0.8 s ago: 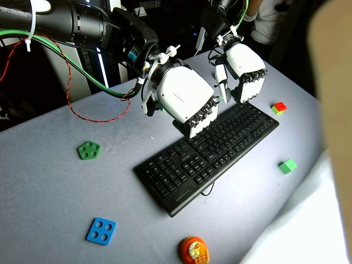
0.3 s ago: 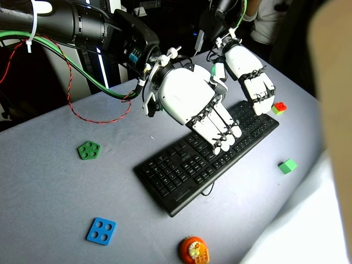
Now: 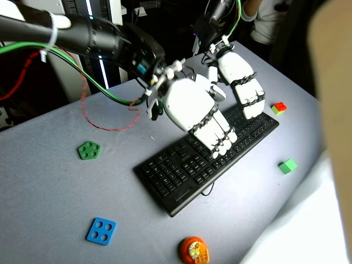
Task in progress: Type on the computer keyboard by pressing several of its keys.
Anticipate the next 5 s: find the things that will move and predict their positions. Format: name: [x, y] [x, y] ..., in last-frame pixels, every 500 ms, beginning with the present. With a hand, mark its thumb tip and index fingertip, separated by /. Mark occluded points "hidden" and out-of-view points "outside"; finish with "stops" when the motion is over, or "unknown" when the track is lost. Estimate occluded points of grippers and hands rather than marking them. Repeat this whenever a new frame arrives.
left white robot hand: [222, 101]/[234, 141] [224, 108]/[235, 144] [219, 113]/[227, 149] [223, 112]/[225, 148] [223, 113]/[221, 144] [223, 113]/[219, 142] [223, 113]/[222, 146] [222, 110]/[222, 142] [220, 105]/[220, 136] [216, 100]/[218, 130] [216, 100]/[217, 129]
right white robot hand: [213, 96]/[248, 118] [208, 106]/[240, 126] [207, 108]/[237, 128] [206, 108]/[233, 128] [208, 108]/[232, 128] [209, 108]/[232, 127] [209, 108]/[233, 127] [215, 107]/[240, 127] [216, 107]/[244, 128] [215, 109]/[246, 129] [226, 114]/[251, 128]

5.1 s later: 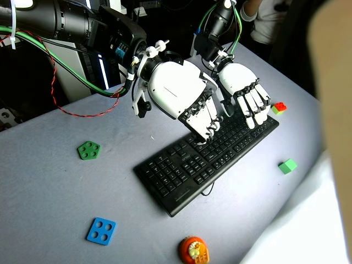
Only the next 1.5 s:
right white robot hand: [229, 116]/[252, 128] [221, 114]/[253, 127] [218, 106]/[251, 126] [219, 102]/[247, 120]

